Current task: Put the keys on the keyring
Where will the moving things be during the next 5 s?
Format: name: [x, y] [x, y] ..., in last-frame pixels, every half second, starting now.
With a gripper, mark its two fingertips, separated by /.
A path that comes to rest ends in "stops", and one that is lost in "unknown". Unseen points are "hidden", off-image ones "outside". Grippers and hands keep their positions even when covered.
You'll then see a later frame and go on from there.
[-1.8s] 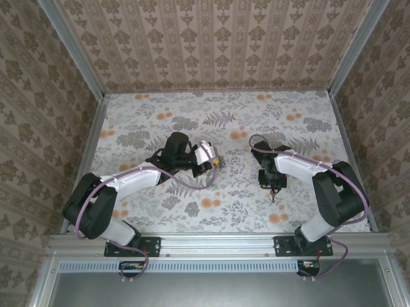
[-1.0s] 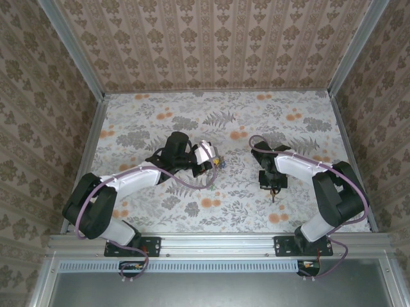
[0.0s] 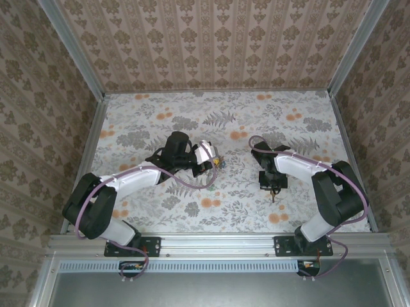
key with red tag: [273, 195] [254, 176] [239, 171] [228, 171] [226, 170] [225, 170] [225, 169] [225, 168] [225, 167] [227, 171] [228, 174]
robot's left gripper: [217, 161]/[217, 161] [217, 161]/[217, 161] [220, 166]/[220, 166] [222, 167]/[222, 167] [222, 167]/[222, 167] [221, 168]/[221, 168] [221, 167]/[221, 167] [221, 166]/[221, 166] [221, 164]/[221, 164] [223, 166]/[223, 166] [224, 169]/[224, 169]
robot's right gripper: [271, 189]/[274, 189] [265, 177]/[265, 177] [239, 168]/[239, 167] [231, 169]/[231, 169] [227, 165]/[227, 165] [224, 164]/[224, 164] [224, 165]/[224, 164] [224, 163]/[224, 162] [227, 161]/[227, 160] [233, 157]/[237, 152] [229, 167]/[230, 162]

